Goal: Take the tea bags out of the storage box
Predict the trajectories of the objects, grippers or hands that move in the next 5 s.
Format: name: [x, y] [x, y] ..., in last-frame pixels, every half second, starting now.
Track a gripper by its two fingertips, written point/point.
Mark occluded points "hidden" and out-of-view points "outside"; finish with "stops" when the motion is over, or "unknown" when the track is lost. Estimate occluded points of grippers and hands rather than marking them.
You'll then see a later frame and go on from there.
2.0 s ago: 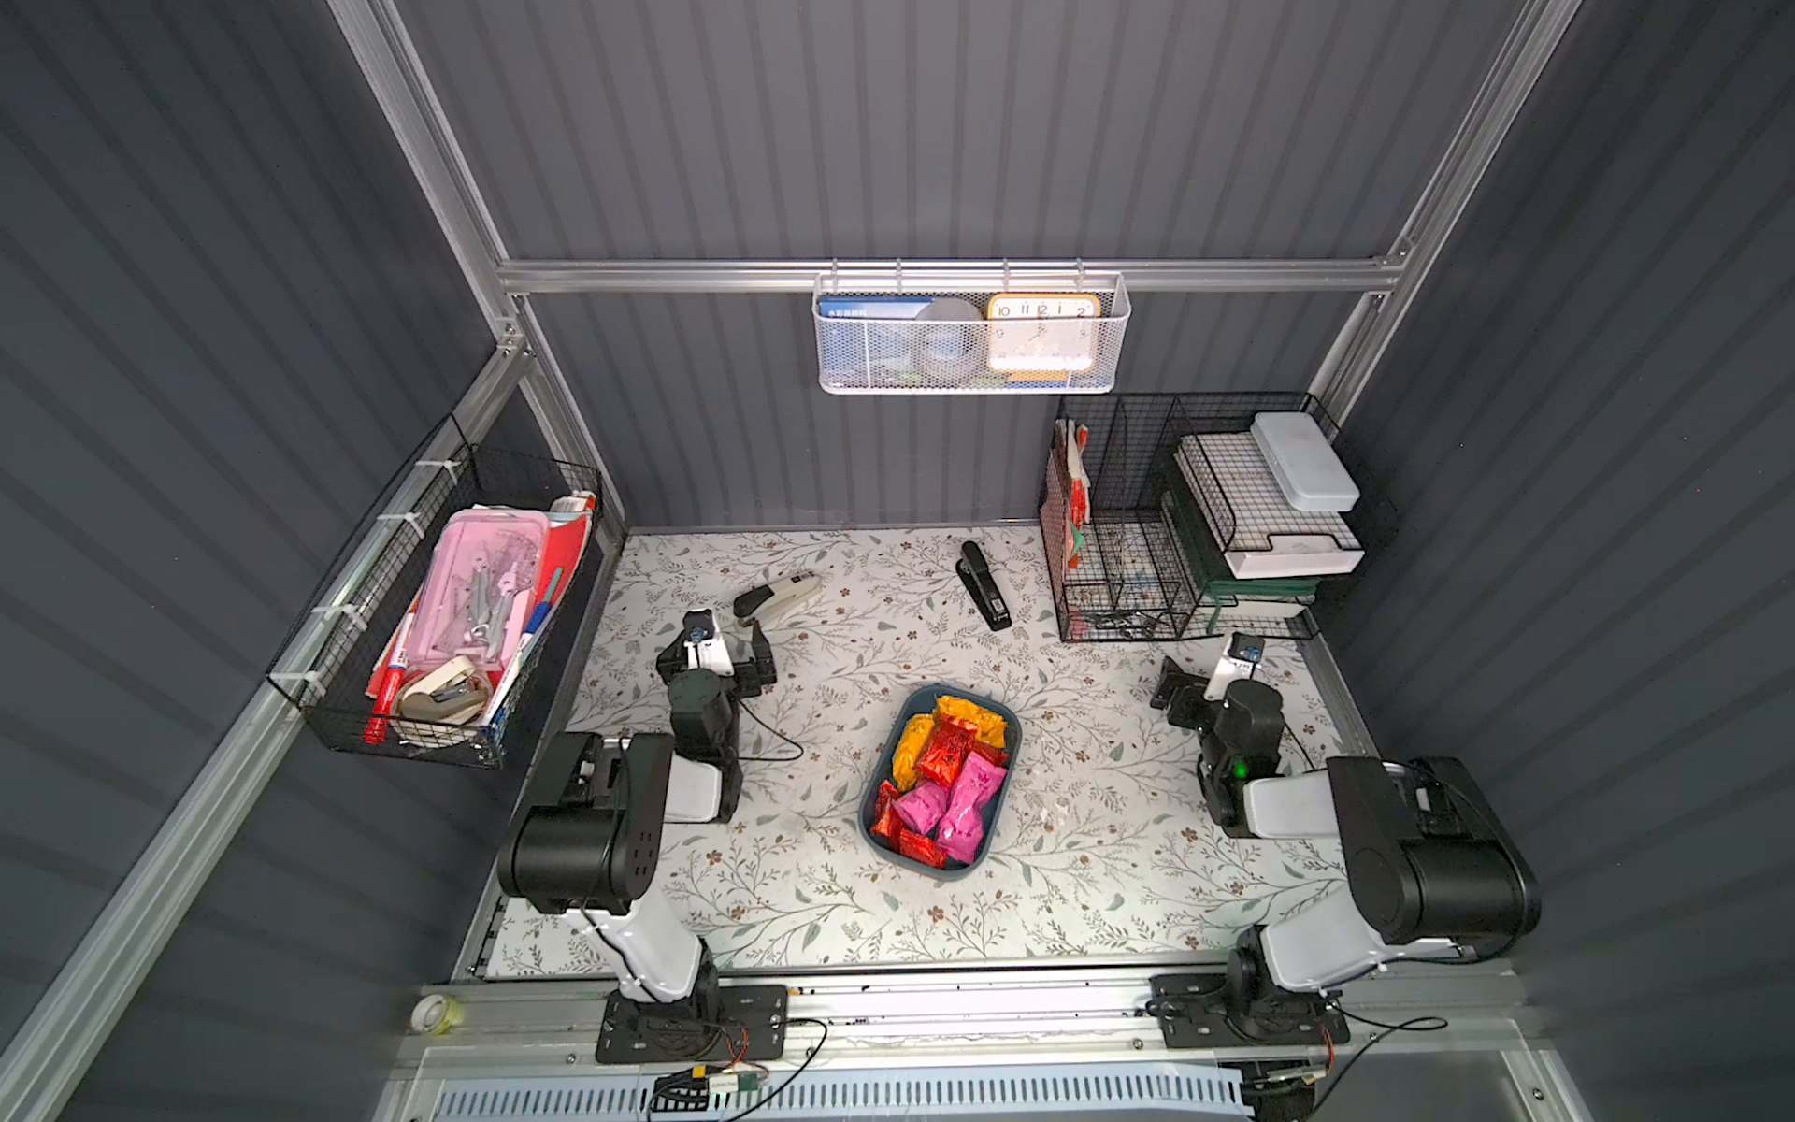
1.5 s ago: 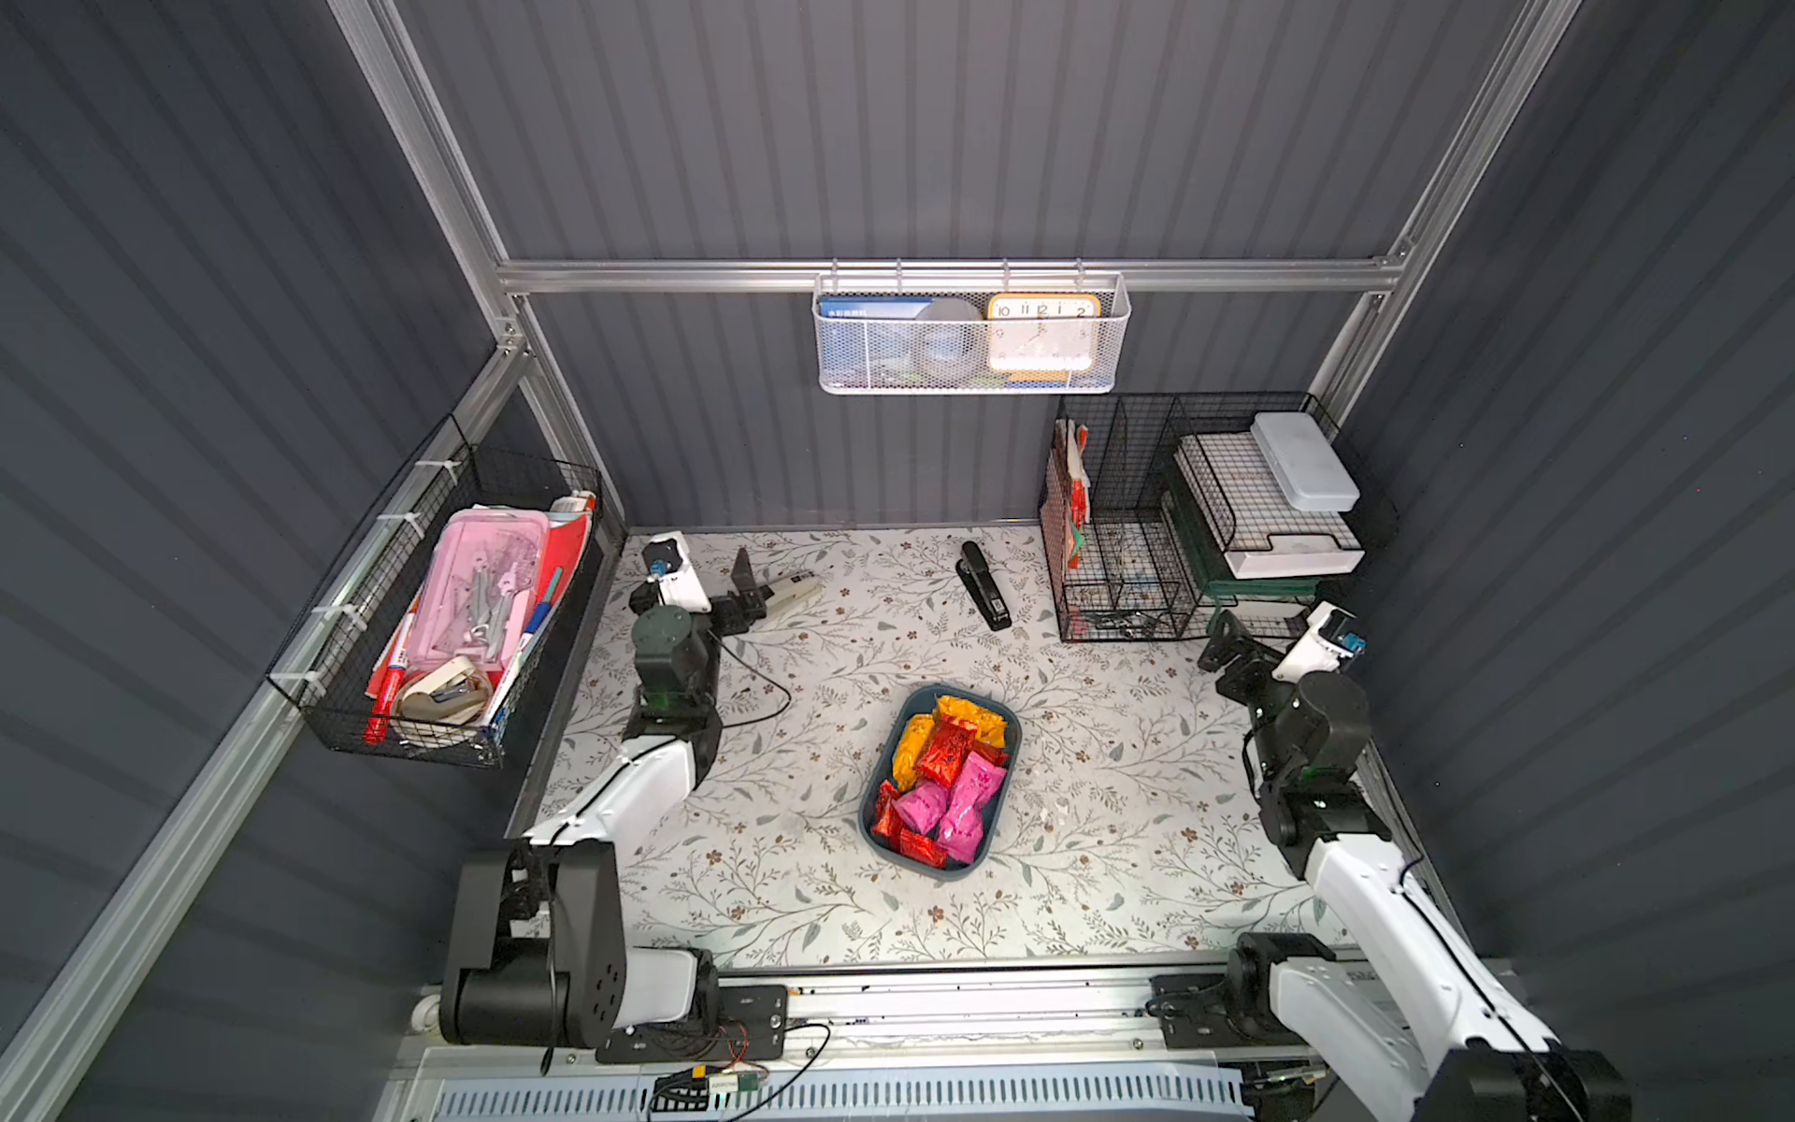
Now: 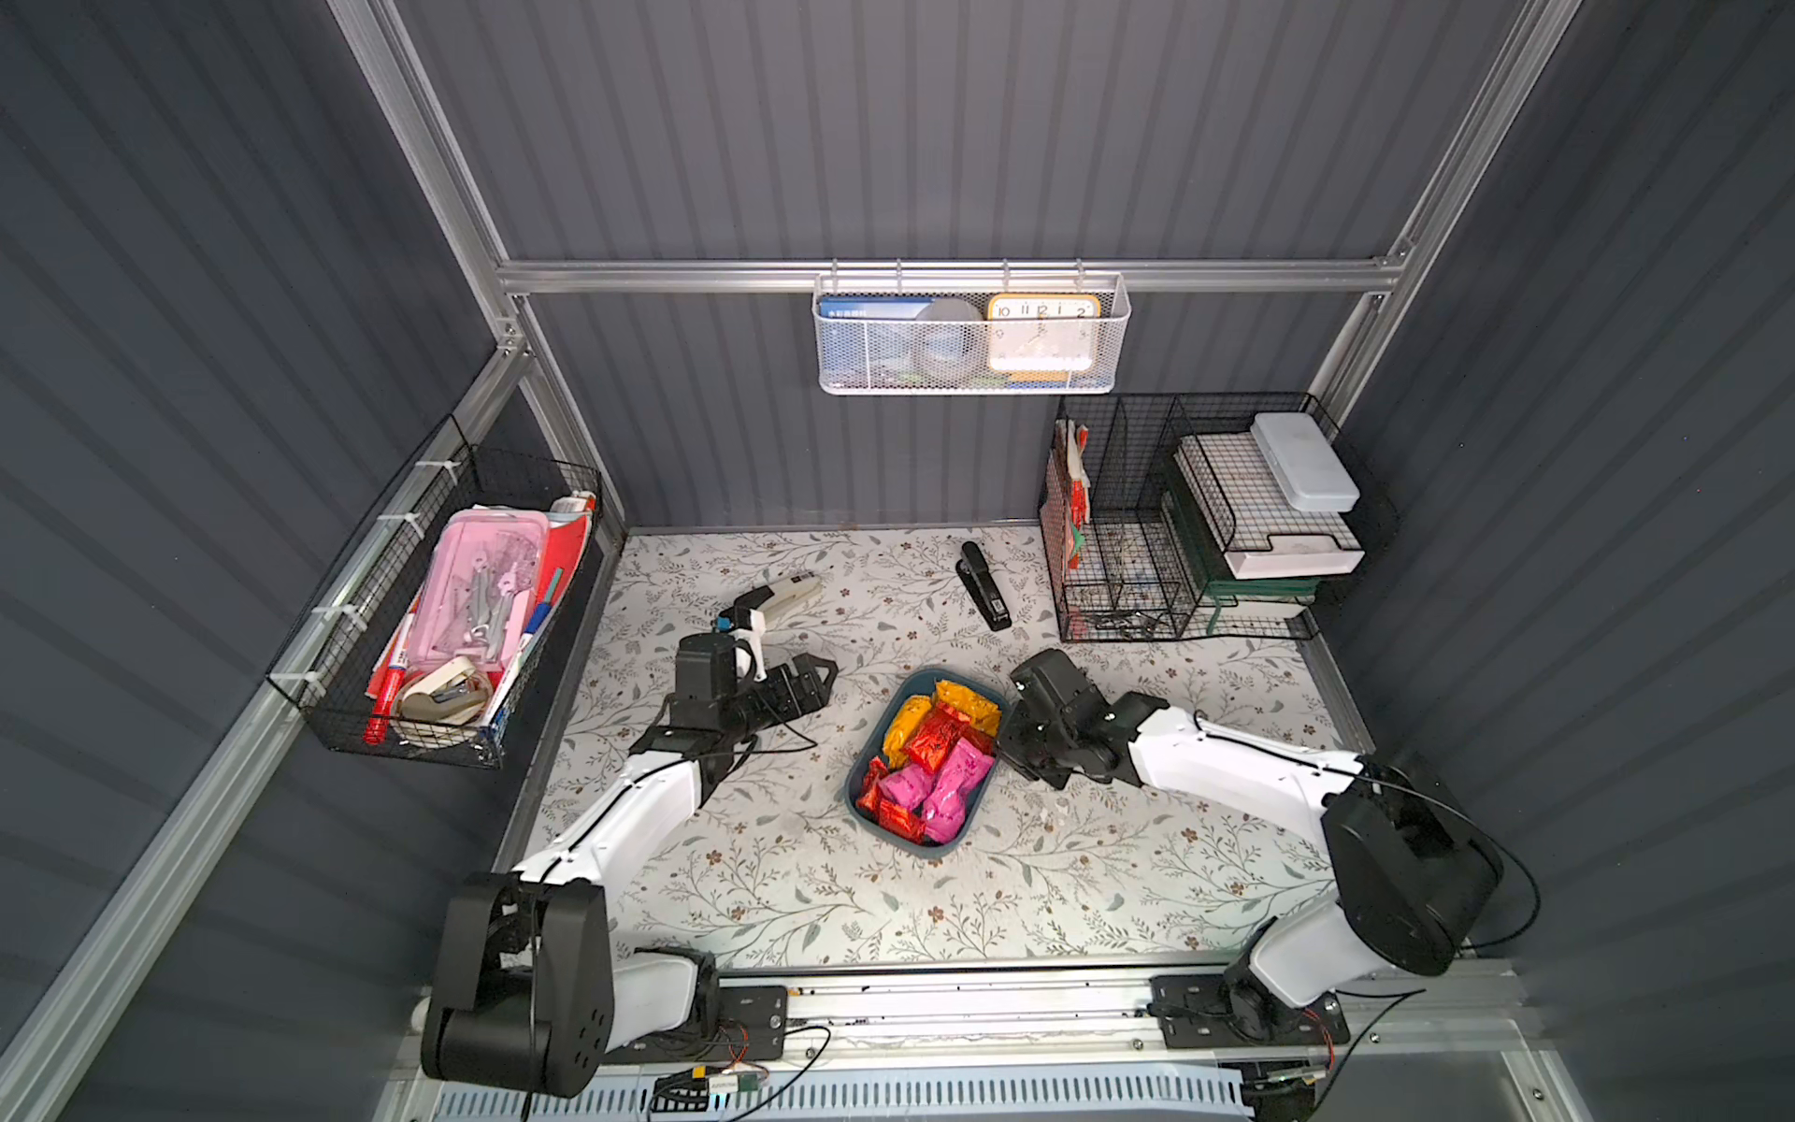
blue storage box: [928, 760] [919, 740] [910, 720] stops
red tea bag: [900, 819] [898, 797] [896, 775] [892, 766] [889, 766] [893, 757] [913, 741] [985, 747] [1005, 772] [993, 785] [996, 788]
pink tea bag: [906, 785] [900, 764] [894, 743] stops
pink tea bag: [954, 788] [944, 767] [935, 746] [928, 741] hidden hidden [932, 739] stops
yellow tea bag: [903, 729] [893, 712] [882, 694] stops
red tea bag: [934, 735] [922, 716] [911, 698] stops
red tea bag: [872, 788] [868, 772] [863, 755] stops
yellow tea bag: [968, 704] [952, 684] [937, 664] stops
red tea bag: [968, 735] [952, 712] [937, 688] hidden hidden hidden hidden [934, 682] stops
robot's left gripper: [787, 686]/[834, 668] [810, 719]/[851, 704] [833, 729]/[865, 718] [827, 721]/[857, 707] [826, 719]/[855, 705] [825, 719]/[856, 704] [824, 721]/[858, 705] [828, 727]/[857, 713] [832, 722]/[856, 711] stops
robot's right gripper: [998, 749]/[1001, 751] [976, 701]/[979, 703] [957, 665]/[991, 668] [901, 766]/[925, 742] [896, 777]/[903, 769] [901, 760]/[901, 760] [919, 739]/[919, 739] [1036, 718]/[1036, 718] [1018, 764]/[1018, 764] [1033, 761]/[1056, 773] [1037, 754]/[1061, 766]

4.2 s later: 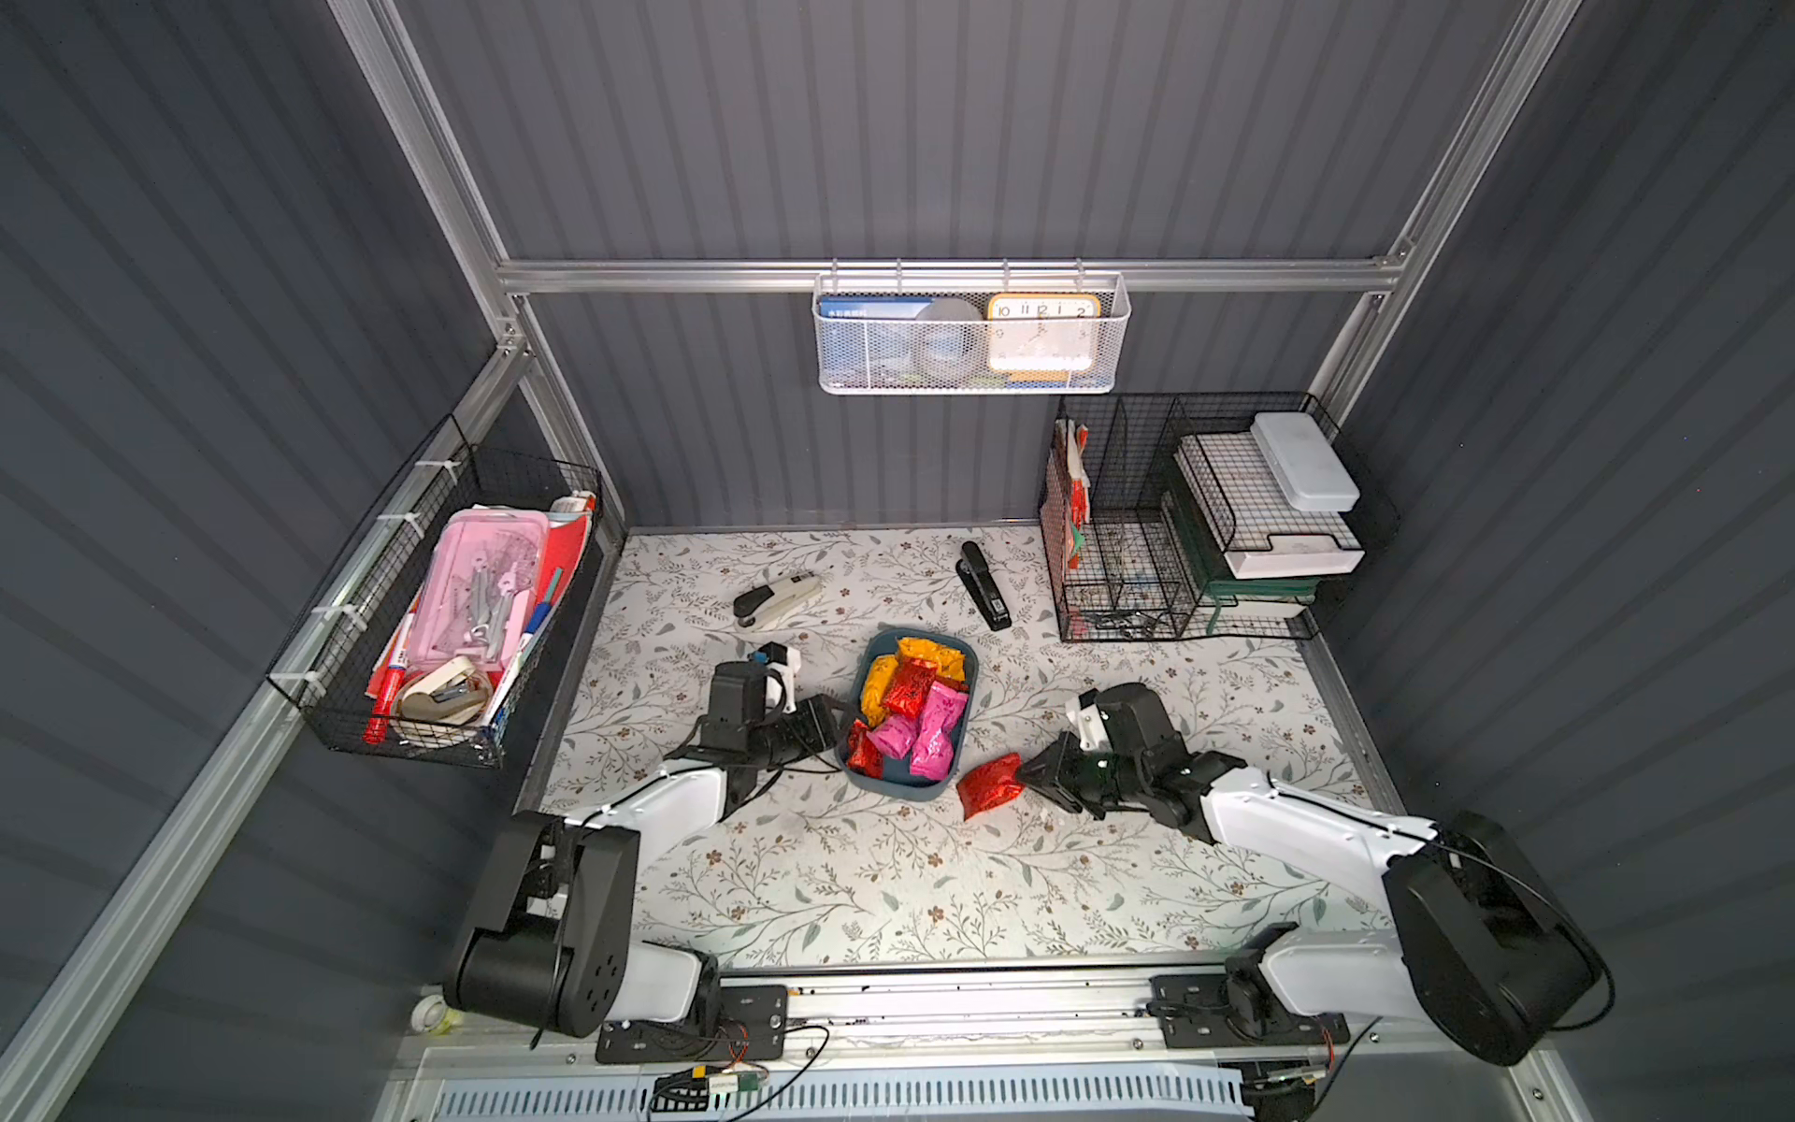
blue storage box: [909, 712] [909, 712] [909, 712] [909, 712] [892, 702] [872, 699] stops
pink tea bag: [937, 732] [937, 732] [937, 732] [935, 732] [920, 718] [903, 713] [899, 717] hidden hidden hidden [892, 726]
yellow tea bag: [878, 687] [878, 687] [878, 687] [876, 687] [859, 681] [836, 682] [834, 686] stops
red tea bag: [906, 690] [906, 690] [906, 690] [906, 690] [887, 680] [867, 679] stops
yellow tea bag: [931, 659] [931, 659] [931, 659] [931, 659] [909, 649] [883, 645] stops
red tea bag: [934, 682] [934, 682] [934, 682] [934, 682] [913, 673] [892, 670] hidden hidden hidden hidden hidden
robot's left gripper: [835, 722]/[856, 714] [844, 722]/[854, 718] [844, 723]/[854, 720] [843, 712]/[853, 709] [842, 712]/[847, 711] [817, 718]/[821, 717] [806, 720]/[834, 712] [782, 700]/[815, 677] [757, 736]/[783, 703] stops
robot's right gripper: [1017, 775]/[1024, 780] [1041, 749]/[1064, 761] [1028, 745]/[1050, 756] [1016, 743]/[1039, 754] [1016, 743]/[1040, 754] [983, 735]/[1007, 743] [897, 742]/[926, 738] [870, 747]/[891, 718] [857, 756]/[874, 723] [868, 742]/[868, 741] [866, 721]/[866, 720]

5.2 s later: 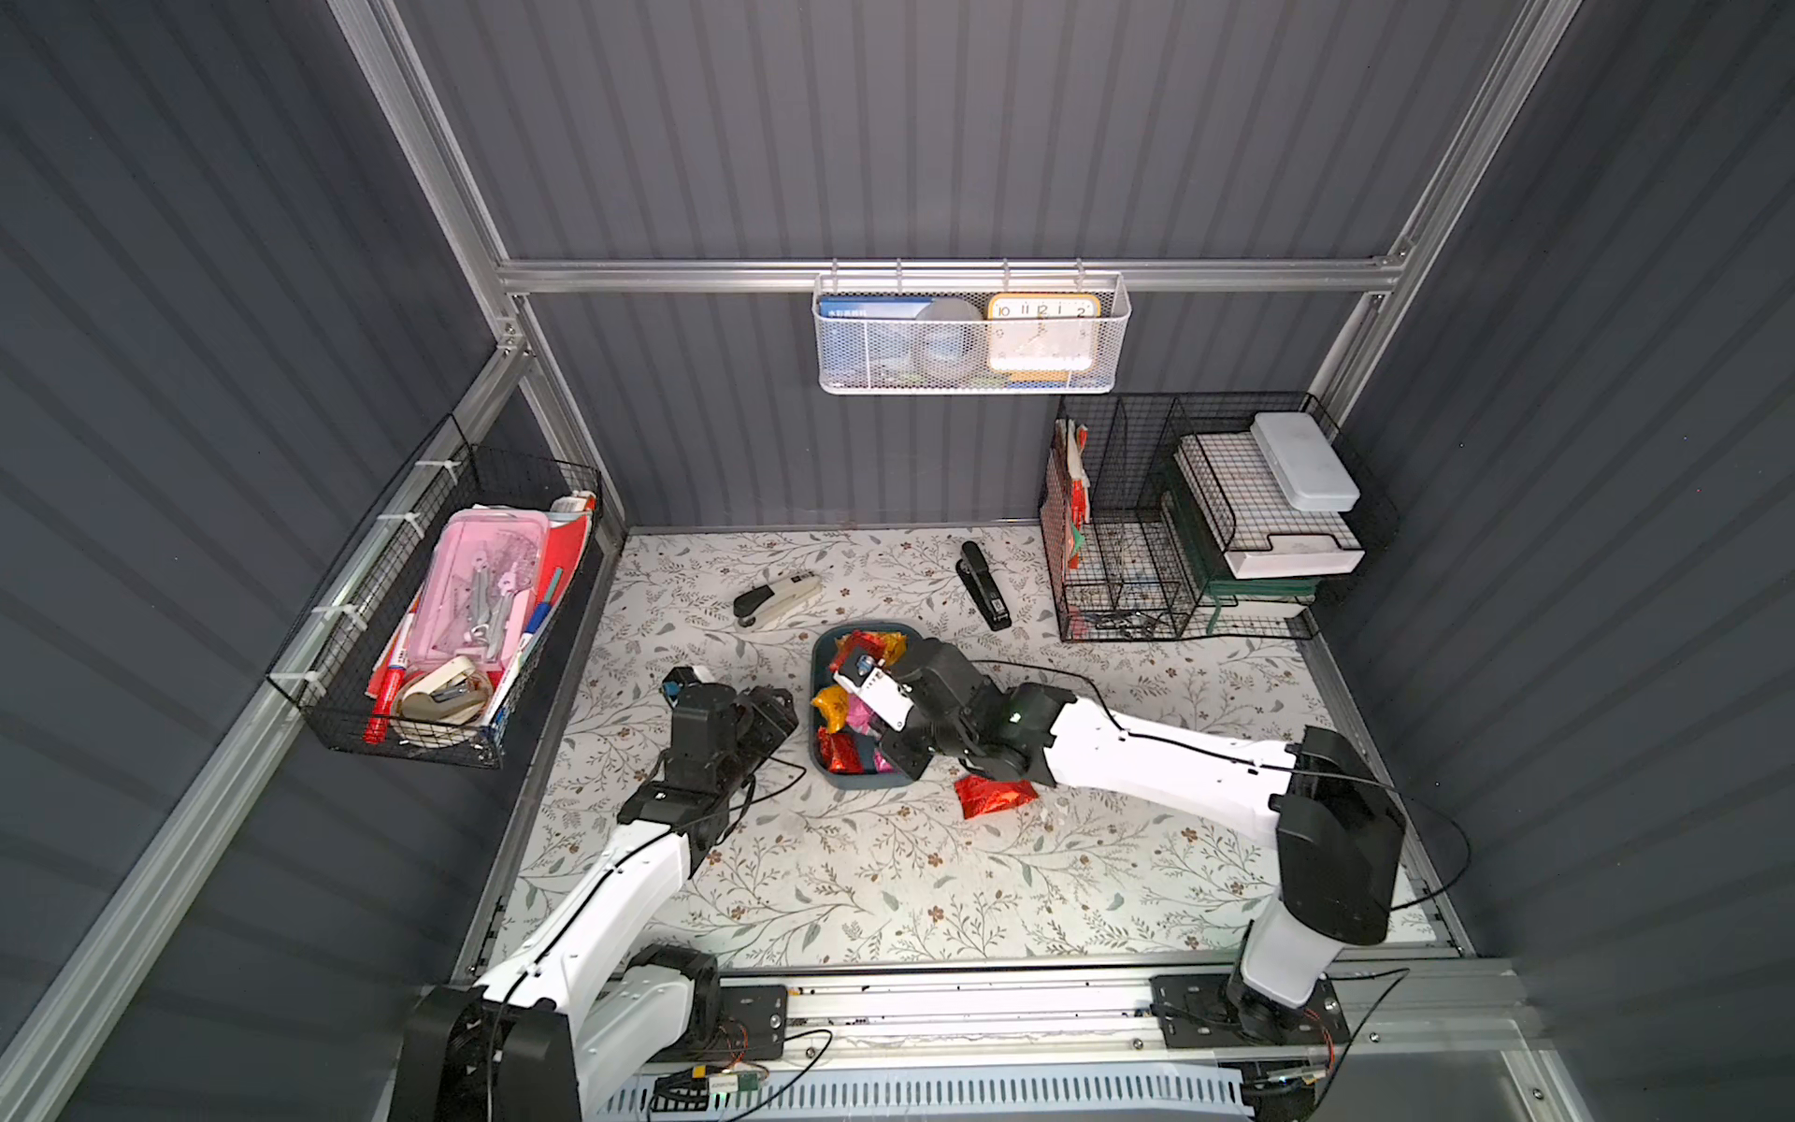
pink tea bag: [869, 721] [895, 712] [933, 725] [966, 727] [984, 741] [993, 738] [993, 738] hidden [993, 738] stops
robot's right gripper: [871, 724]/[871, 724] [912, 750]/[913, 750] [1006, 752]/[1006, 752] [980, 730]/[981, 730] [1016, 741]/[1027, 757] [1049, 714]/[1068, 724] [907, 720]/[940, 718] [879, 728]/[916, 726] [876, 725]/[903, 723] [883, 722]/[886, 722] [879, 711]/[879, 711]

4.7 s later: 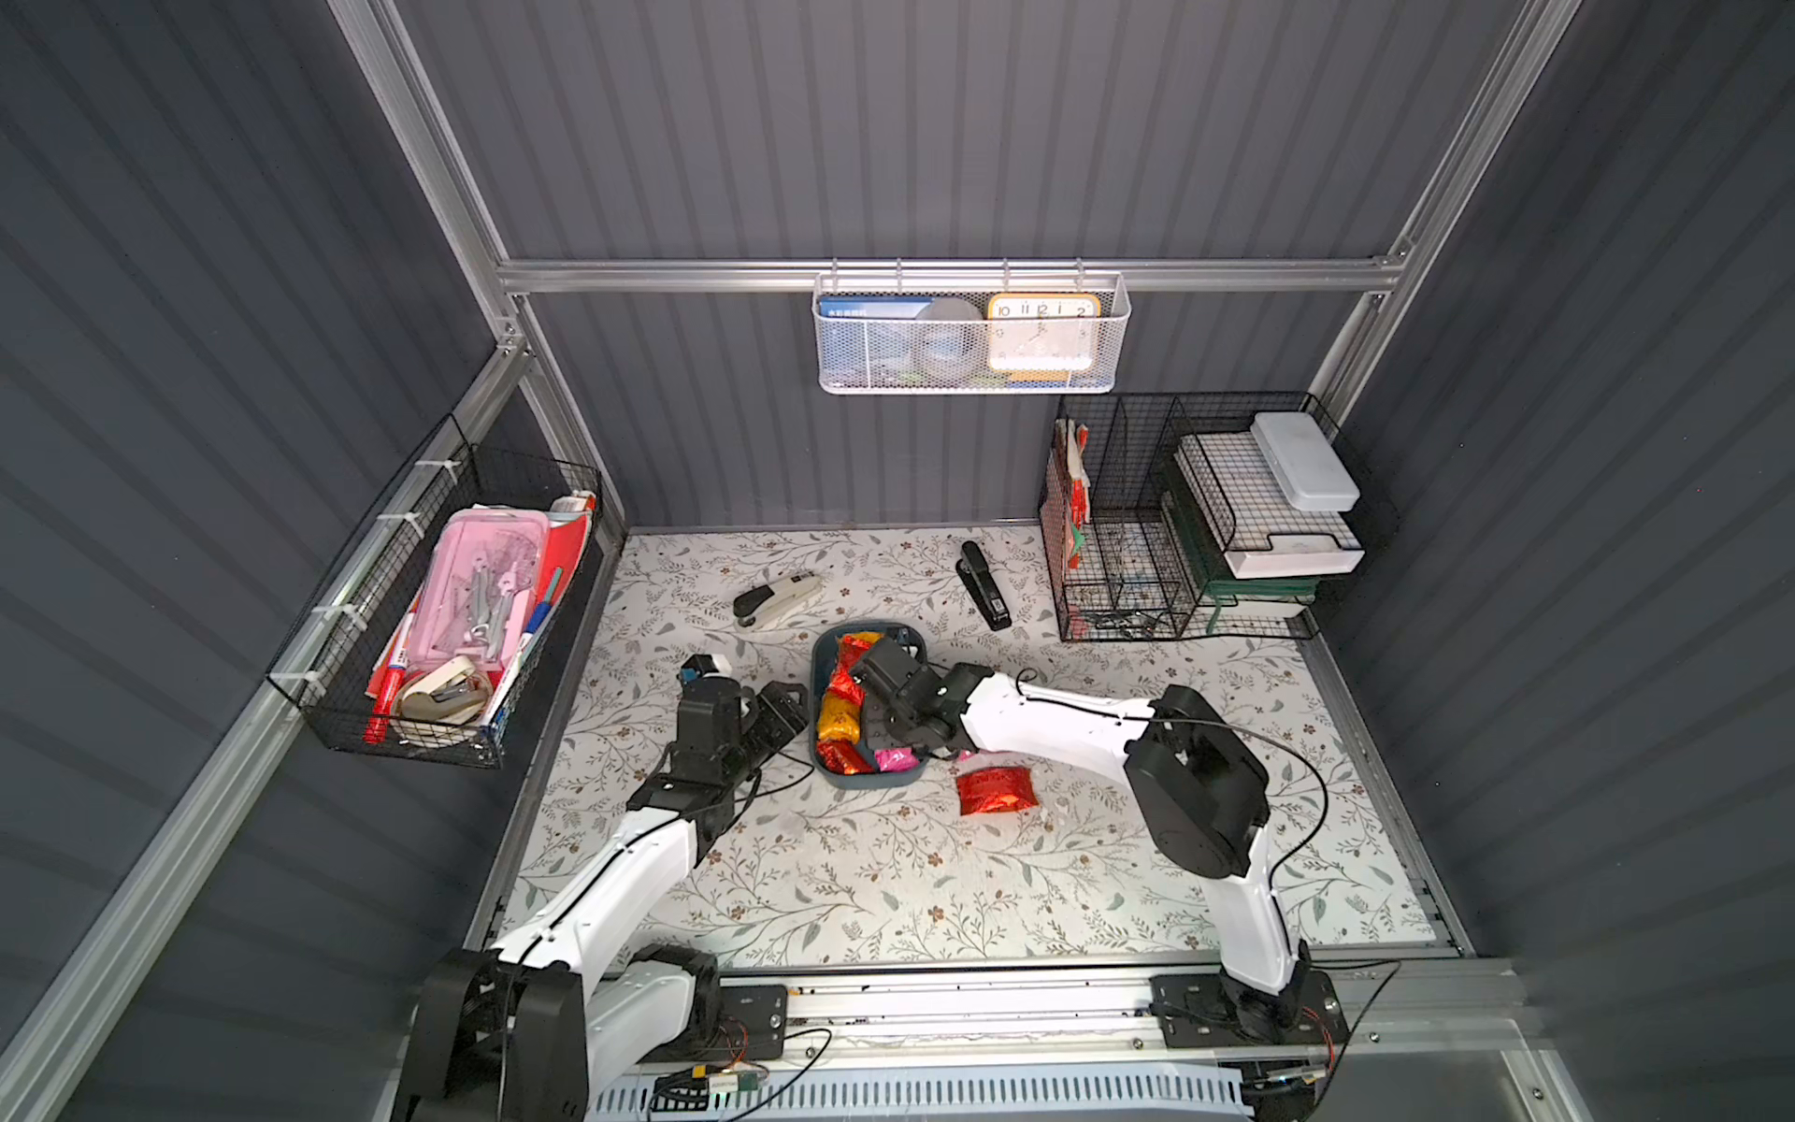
pink tea bag: [892, 729] [892, 716] [938, 720] [1028, 745] [1096, 782] stops
robot's right gripper: [884, 723]/[884, 723] [877, 696]/[877, 696] [914, 695]/[914, 695] [1034, 725]/[1034, 725] [1095, 763]/[1095, 763] [1086, 767]/[1088, 767] [1073, 740]/[1093, 744] [914, 720]/[945, 720] [845, 720]/[875, 734] [841, 725]/[871, 746] [831, 727]/[858, 746]

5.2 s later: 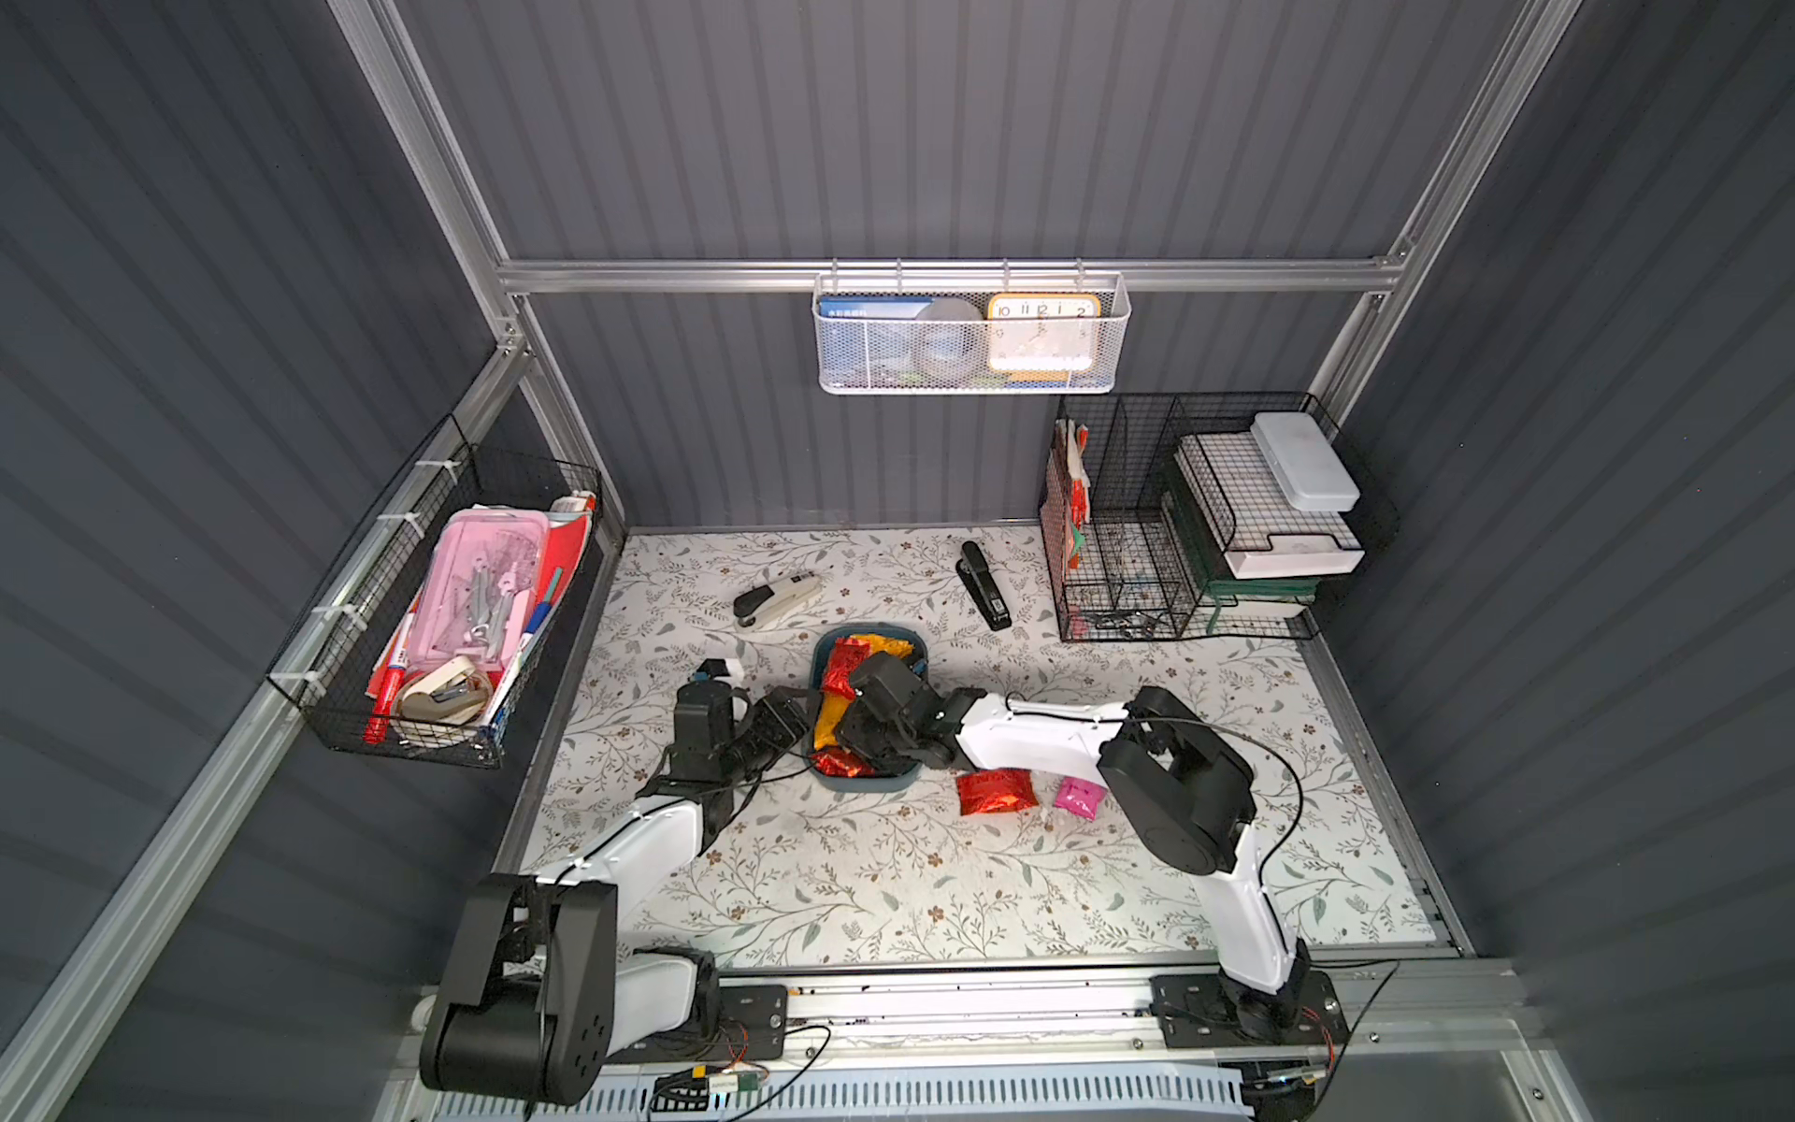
yellow tea bag: [836, 718] [833, 718] [836, 721] [850, 730] [891, 746] [900, 744] [910, 747] [916, 810] [912, 861] stops
robot's right gripper: [834, 731]/[849, 743] [838, 732]/[839, 732] [843, 737]/[843, 737] [853, 746]/[853, 747] [902, 769]/[903, 770] [907, 761]/[908, 762] [917, 759]/[917, 759] [935, 841]/[936, 841] [928, 881]/[928, 881] [925, 870]/[940, 866] [895, 779]/[921, 774]

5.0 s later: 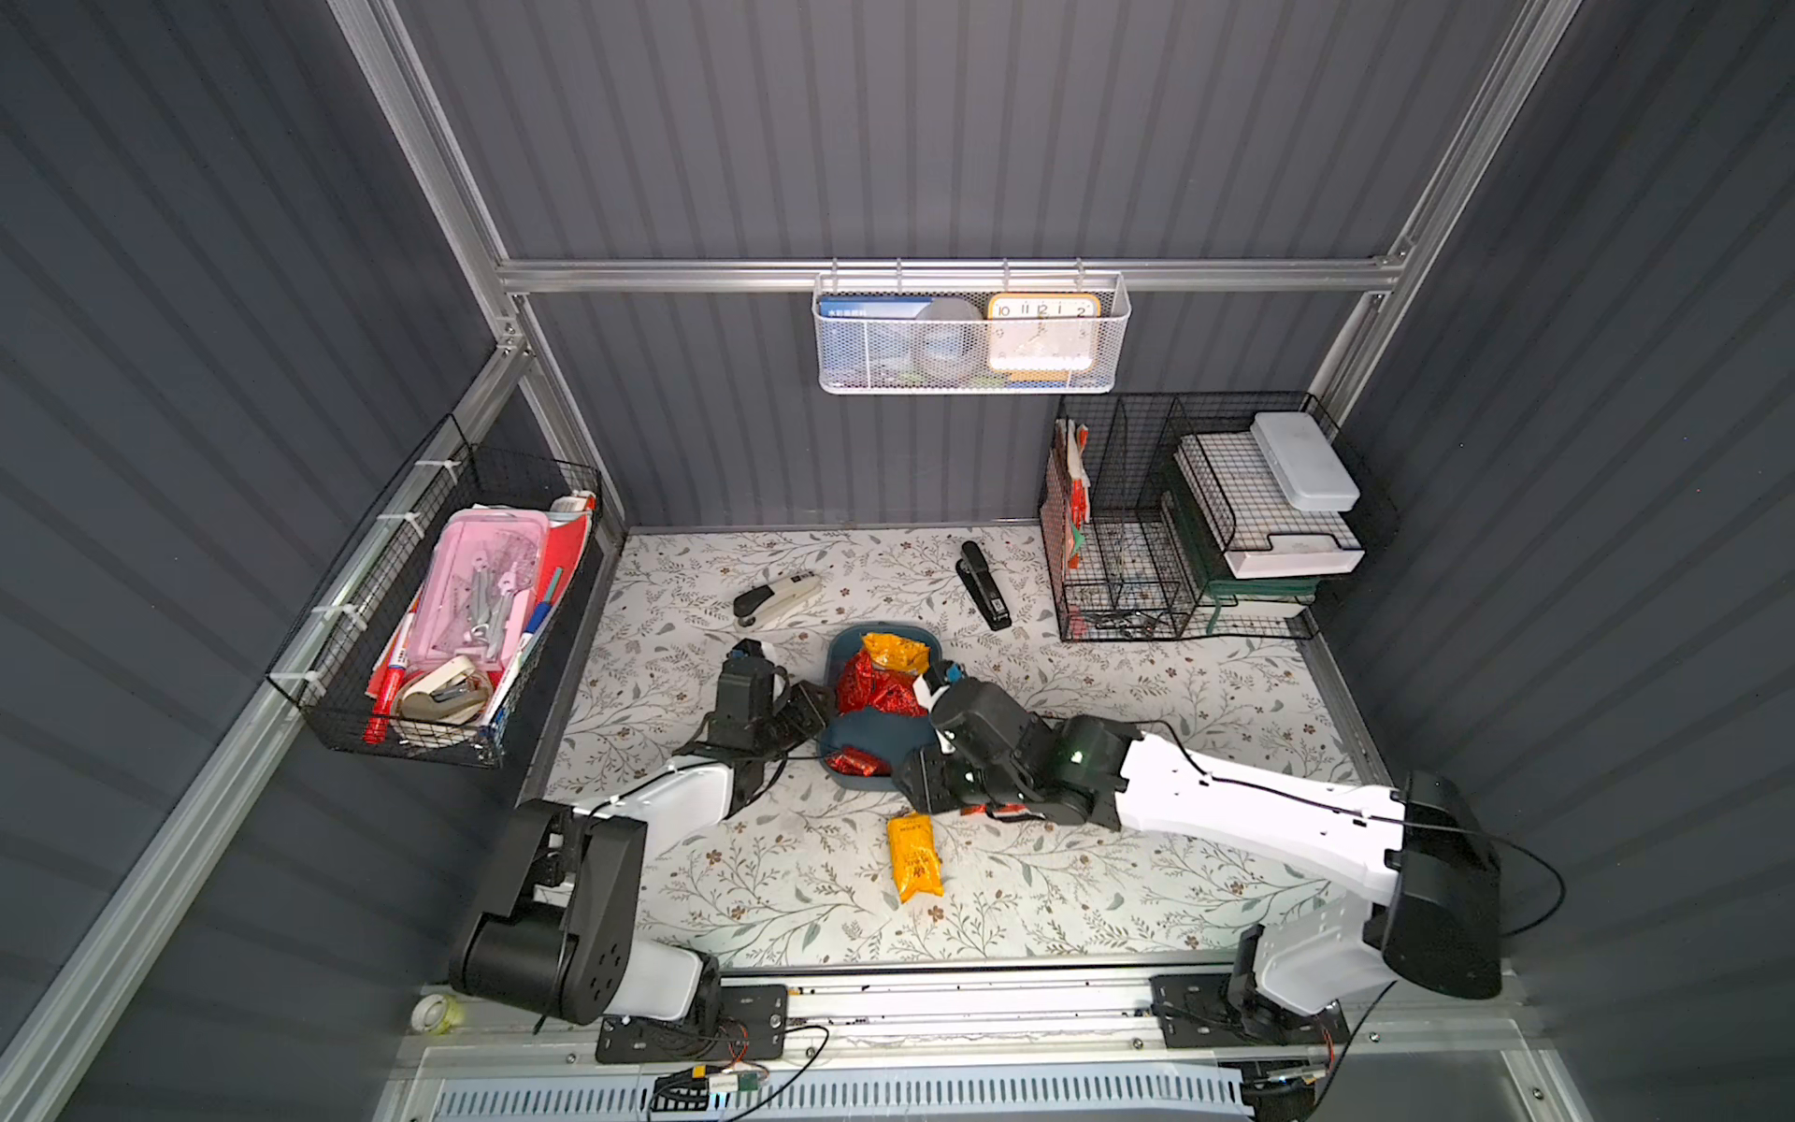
red tea bag: [861, 684] [860, 684] [858, 684] [856, 684] [858, 684] [893, 723] [936, 772] [979, 821] [985, 840] [983, 851] [982, 858]
robot's left gripper: [818, 706]/[833, 695] [795, 707]/[819, 690] [778, 733]/[800, 714] [781, 735]/[802, 717] [781, 734]/[802, 716] [783, 729]/[803, 711] [787, 724]/[809, 707] [799, 723]/[820, 707] [806, 719]/[827, 703] [808, 725]/[833, 707] [815, 733]/[836, 721]
robot's right gripper: [895, 779]/[921, 774] [864, 706]/[892, 716] [849, 714]/[875, 726] [846, 706]/[863, 715] [846, 704]/[846, 704] [848, 699]/[848, 699] [912, 741]/[912, 741] [997, 839]/[997, 839] [997, 885]/[997, 885] [1002, 881]/[1028, 886] [957, 796]/[984, 795]

